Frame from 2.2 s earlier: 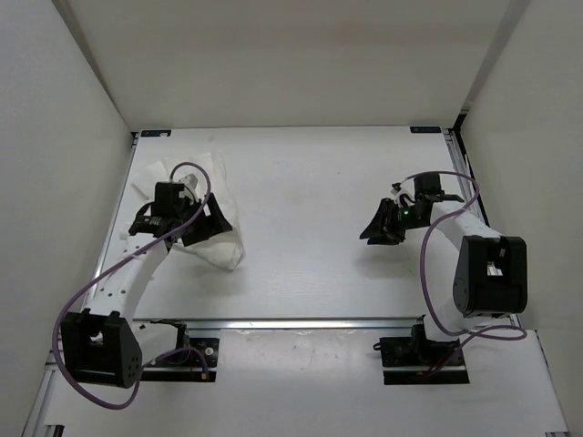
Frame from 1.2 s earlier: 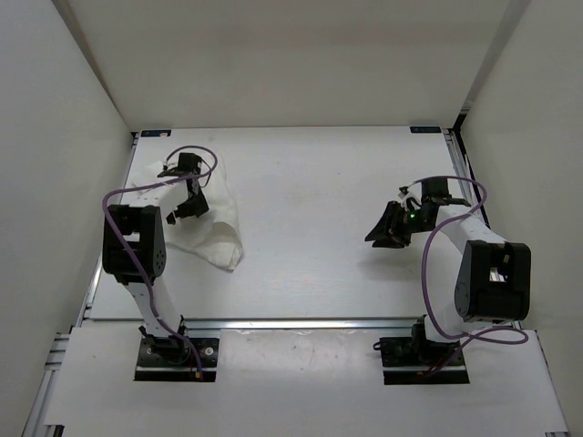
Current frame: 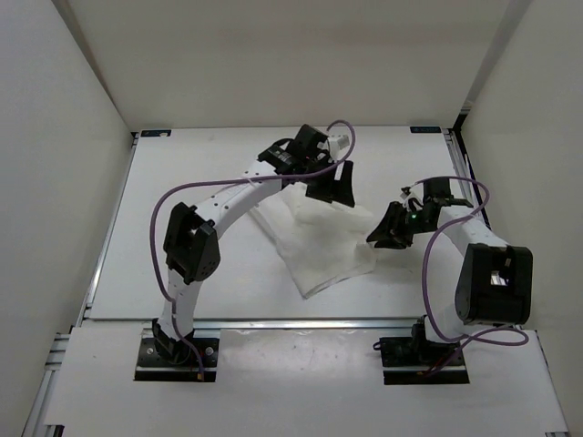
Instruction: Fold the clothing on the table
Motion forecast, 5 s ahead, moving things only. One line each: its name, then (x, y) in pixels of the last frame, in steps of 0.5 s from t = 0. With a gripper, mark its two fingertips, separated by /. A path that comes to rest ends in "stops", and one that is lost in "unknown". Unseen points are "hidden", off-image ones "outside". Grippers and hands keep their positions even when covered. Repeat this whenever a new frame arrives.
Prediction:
white pleated skirt: (314, 235) (329, 232) (340, 229) (335, 229) (337, 229) (333, 229) (301, 221) (291, 219) stops
robot's left gripper: (332, 200)/(352, 202) (299, 225)/(310, 223) (308, 230)/(309, 230) (239, 210)/(239, 210) (303, 220)/(303, 220) (297, 235)/(297, 235) (261, 211)/(261, 211) (240, 198)/(244, 197) (230, 218)/(233, 216) (224, 232)/(233, 229) (223, 227)/(232, 224)
robot's right gripper: (368, 240)/(374, 245) (379, 228)/(385, 232) (372, 230)/(375, 232) (368, 239)/(373, 242) (382, 236)/(382, 236) (401, 221)/(401, 221) (360, 214)/(360, 214) (311, 225)/(311, 225) (350, 301)/(350, 301) (333, 269)/(343, 272) (329, 273)/(338, 278)

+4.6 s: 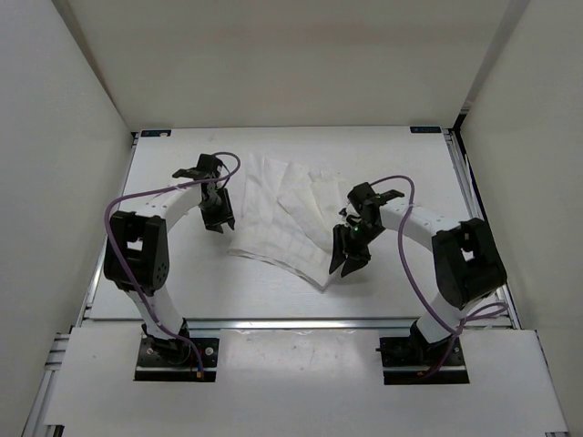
white pleated skirt: (294, 219) (294, 219) (294, 219) (299, 218) (303, 215) (297, 212) (324, 239) (327, 242) (328, 239) (323, 235) (321, 243)
robot's left gripper: (223, 231)/(233, 228) (224, 227)/(233, 224) (229, 228)/(237, 225) (228, 229)/(236, 227) (227, 229)/(236, 226) (227, 233)/(235, 230) (241, 252)/(255, 247) (260, 275)/(269, 270) (277, 281)/(277, 281) (256, 254)/(256, 254) (241, 268)/(254, 262)
robot's right gripper: (330, 272)/(340, 275) (328, 276)/(337, 282) (321, 277)/(327, 281) (325, 281)/(325, 281) (358, 259)/(358, 259) (331, 228)/(331, 228) (365, 310)/(365, 310) (367, 309)/(367, 309) (367, 304)/(367, 304) (362, 291)/(362, 291) (369, 312)/(369, 312)

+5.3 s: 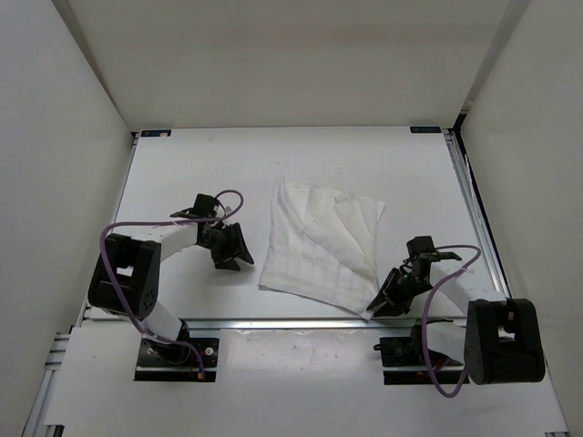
white pleated skirt: (323, 246) (323, 245) (320, 233) (311, 159) (315, 156) (319, 153) (322, 151) (311, 203) (307, 232) (314, 222) (322, 217)
robot's left gripper: (240, 268)/(253, 262) (258, 273)/(270, 268) (268, 264)/(268, 264) (261, 147)/(261, 147) (240, 151)/(240, 151) (259, 159)/(259, 159) (256, 109)/(256, 109) (250, 228)/(250, 228) (249, 265)/(249, 265) (254, 231)/(254, 231) (256, 228)/(256, 228)
robot's right gripper: (369, 308)/(374, 314) (366, 307)/(370, 312) (366, 285)/(366, 285) (377, 171)/(377, 171) (364, 192)/(364, 192) (362, 172)/(362, 172) (371, 106)/(371, 106) (358, 237)/(358, 237) (357, 278)/(357, 278) (363, 262)/(363, 262) (364, 256)/(364, 256)

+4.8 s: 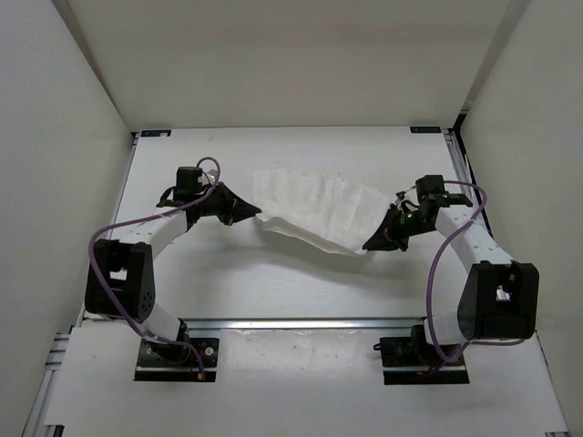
white pleated skirt: (321, 210) (323, 228) (329, 227) (338, 217) (334, 198) (338, 188) (339, 185) (339, 185) (323, 198) (292, 216) (279, 223)
robot's left gripper: (259, 211)/(259, 211) (251, 243)/(251, 243) (276, 196)/(276, 196) (304, 180)/(304, 179) (271, 181)/(271, 181) (274, 209)/(274, 209) (262, 205)/(262, 205) (295, 174)/(295, 174) (295, 209)/(295, 209) (239, 251)/(239, 251) (239, 251)/(239, 251)
robot's right gripper: (364, 248)/(364, 248) (361, 281)/(361, 281) (371, 249)/(371, 249) (377, 245)/(377, 245) (384, 201)/(384, 201) (385, 153)/(388, 160) (368, 143)/(368, 143) (361, 173)/(361, 173) (385, 175)/(385, 175) (383, 186)/(383, 186) (335, 189)/(335, 189)

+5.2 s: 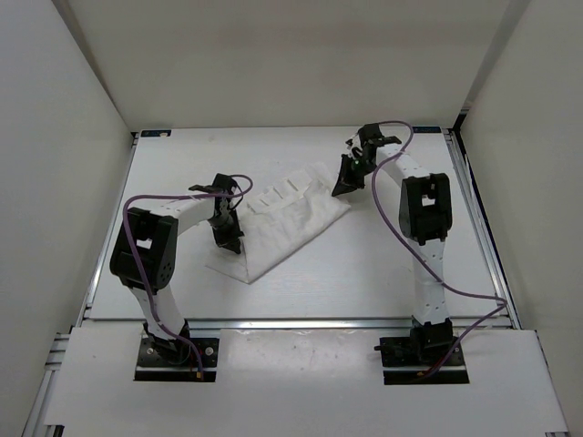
white pleated skirt: (280, 223) (290, 236) (300, 249) (305, 255) (305, 255) (305, 255) (305, 253) (300, 237) (297, 229) (298, 232) (302, 252)
robot's left gripper: (239, 251)/(239, 251) (238, 252)/(238, 252) (244, 234)/(244, 234) (247, 222)/(247, 222) (247, 223)/(247, 223) (244, 230)/(244, 230) (244, 231)/(244, 231) (243, 232)/(243, 232) (242, 234)/(242, 234) (268, 164)/(273, 162) (312, 185)/(312, 185)
robot's right gripper: (332, 194)/(332, 194) (338, 216)/(338, 216) (349, 267)/(349, 267) (342, 224)/(352, 227) (348, 239)/(355, 241) (348, 253)/(355, 256) (349, 252)/(349, 252) (352, 213)/(352, 213) (347, 197)/(347, 197) (344, 239)/(344, 239) (349, 258)/(349, 258)

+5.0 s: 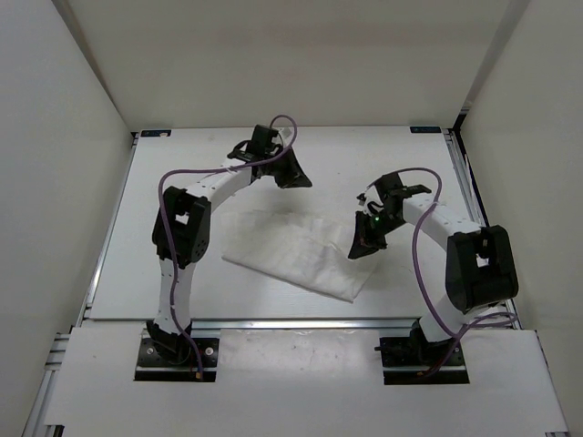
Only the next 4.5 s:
white pleated skirt: (302, 252) (302, 252) (302, 252) (306, 249) (308, 246) (315, 252) (323, 259) (325, 260) (323, 262) (320, 264)
robot's left gripper: (312, 185)/(312, 185) (338, 215)/(338, 215) (326, 229)/(326, 229) (328, 231)/(328, 231) (328, 232)/(328, 232) (328, 232)/(328, 232) (328, 232)/(328, 232) (327, 232)/(327, 232) (315, 227)/(321, 227) (250, 219)/(261, 215)
robot's right gripper: (349, 258)/(349, 258) (350, 257)/(350, 257) (349, 257)/(349, 257) (348, 233)/(348, 233) (352, 224)/(352, 224) (352, 213)/(352, 213) (345, 204)/(348, 206) (361, 190)/(361, 190) (350, 220)/(350, 220) (348, 221)/(348, 221)

